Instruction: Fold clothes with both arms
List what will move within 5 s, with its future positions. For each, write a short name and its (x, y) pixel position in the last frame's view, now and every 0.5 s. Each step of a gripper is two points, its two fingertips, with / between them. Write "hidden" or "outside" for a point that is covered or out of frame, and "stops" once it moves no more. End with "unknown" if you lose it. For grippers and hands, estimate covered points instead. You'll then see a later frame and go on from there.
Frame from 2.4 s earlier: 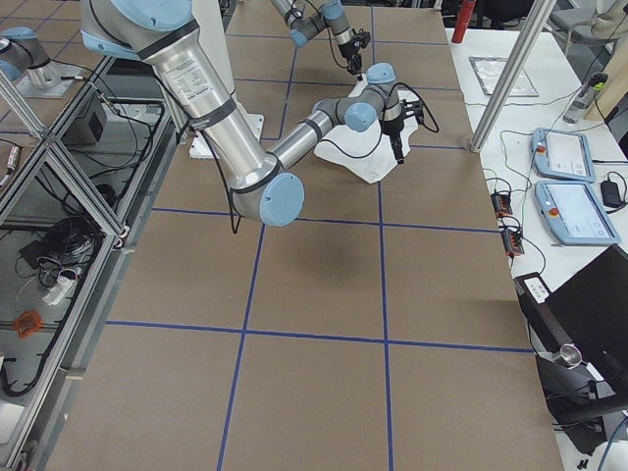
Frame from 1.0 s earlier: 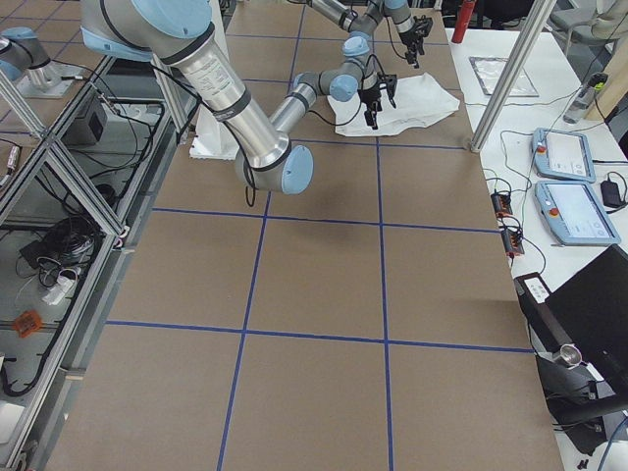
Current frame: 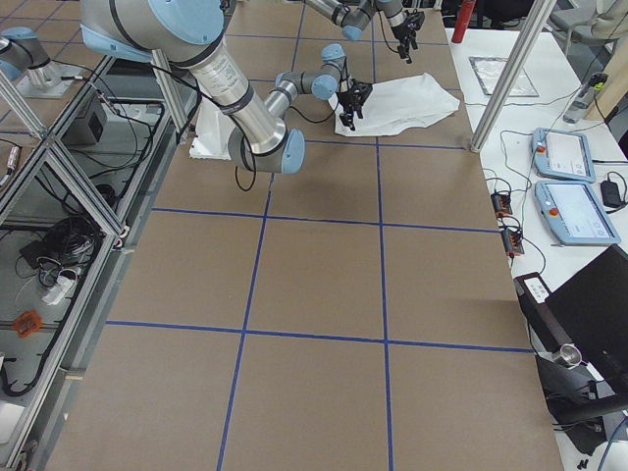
white garment: (395, 106) (395, 106) (395, 106) (395, 106) (395, 106) (390, 112) (382, 122) (374, 132) (367, 134) (359, 136) (353, 137)
robot's right gripper: (361, 118)/(353, 131) (356, 126)/(349, 136) (354, 127)/(348, 137) (354, 129)/(349, 138) (352, 131)/(350, 135) (355, 131)/(354, 132) (361, 147)/(361, 148) (338, 157)/(337, 158) (306, 149)/(306, 150) (298, 141)/(297, 142) (315, 132)/(313, 142)

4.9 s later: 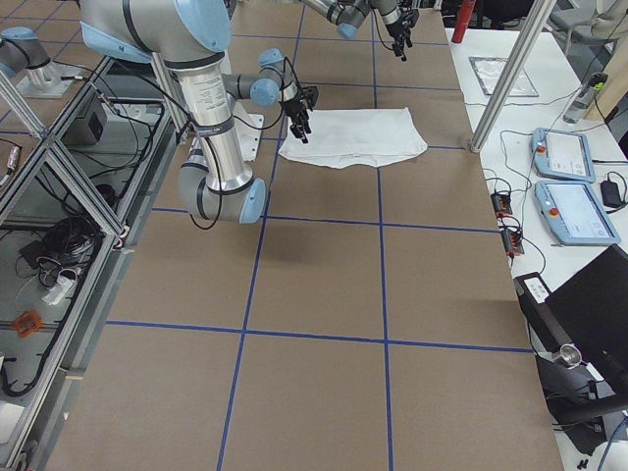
robot's left gripper: (410, 49)/(404, 62) (410, 49)/(404, 62) (410, 49)/(404, 62) (408, 49)/(403, 62) (406, 48)/(401, 60) (406, 48)/(401, 61) (405, 49)/(400, 61) (405, 49)/(399, 61) (383, 61)/(378, 68) (341, 87)/(338, 93) (309, 104)/(308, 112)
robot's right gripper: (310, 134)/(307, 143) (339, 122)/(336, 135) (367, 125)/(363, 136) (367, 138)/(365, 147) (363, 146)/(363, 154) (362, 158)/(365, 162) (366, 181)/(373, 185) (360, 156)/(366, 166) (348, 139)/(350, 156) (343, 144)/(342, 164) (341, 145)/(341, 165)

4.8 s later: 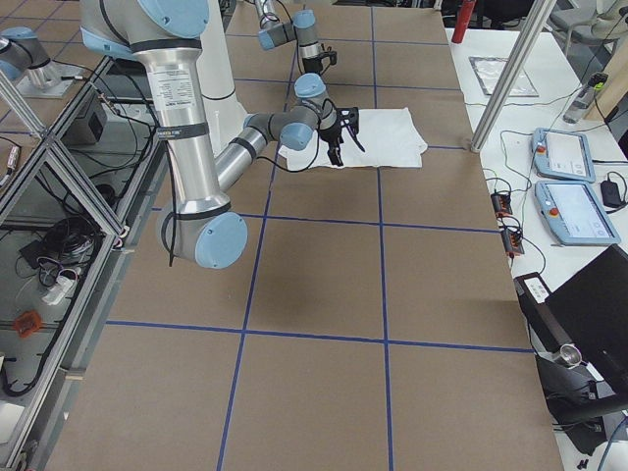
robot's left gripper: (321, 98)/(319, 105) (303, 106)/(302, 115) (298, 111)/(297, 118) (296, 115)/(296, 115) (296, 114)/(296, 114) (298, 113)/(297, 113) (300, 112)/(300, 112) stops
robot's right gripper: (342, 145)/(341, 165) (341, 144)/(341, 165) (341, 143)/(341, 163) (340, 143)/(339, 163) (332, 138)/(325, 156) (312, 137)/(302, 151) (299, 139)/(288, 150) (293, 140)/(281, 150) (292, 145)/(280, 154) stops

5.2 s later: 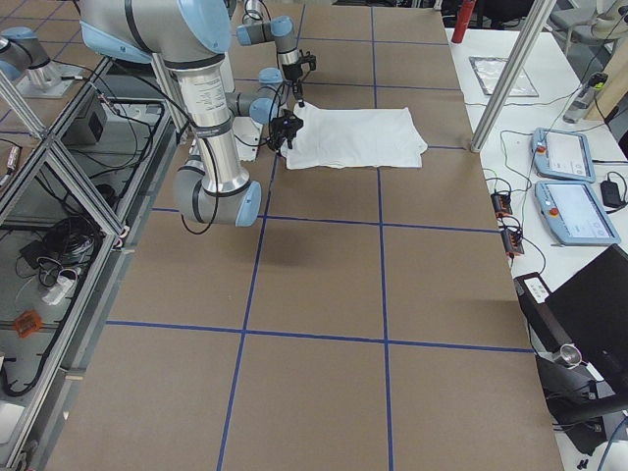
robot's left gripper: (303, 108)/(302, 108) (303, 108)/(303, 108) (302, 108)/(302, 108) (295, 94)/(295, 94) (285, 77)/(284, 77) (323, 76)/(323, 77) (358, 81)/(358, 81) (379, 95)/(379, 95) (383, 92)/(382, 98) (374, 92)/(370, 104) (371, 100)/(368, 112)
robot's right gripper: (290, 149)/(280, 156) (290, 148)/(282, 153) (289, 149)/(288, 149) (288, 135)/(287, 136) (282, 115)/(281, 116) (316, 109)/(316, 110) (359, 115)/(358, 116) (377, 123)/(377, 123) (384, 122)/(382, 125) (386, 114)/(380, 128) (385, 117)/(379, 133)

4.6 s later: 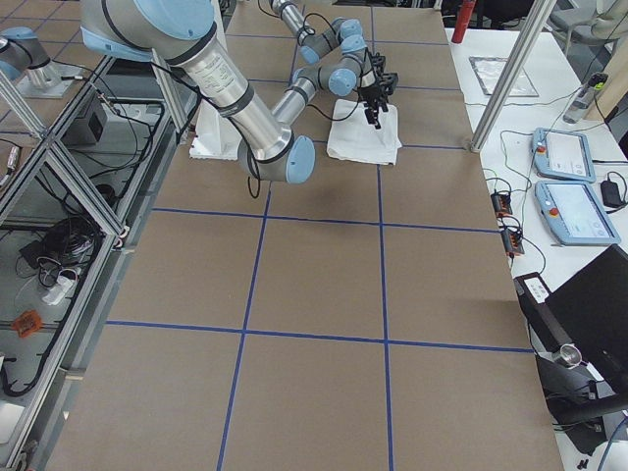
robot's left gripper: (370, 95)/(367, 108) (374, 100)/(372, 113) (390, 99)/(389, 113) (411, 77)/(410, 91) (411, 27)/(403, 39) outside/(379, 3) outside outside outside stops
robot's right gripper: (385, 113)/(379, 129) (385, 118)/(379, 133) (385, 120)/(380, 135) (389, 122)/(385, 137) (408, 148)/(411, 166) (417, 216)/(430, 239) (367, 302)/(375, 336) (351, 304)/(357, 340) (350, 307)/(355, 343) stops

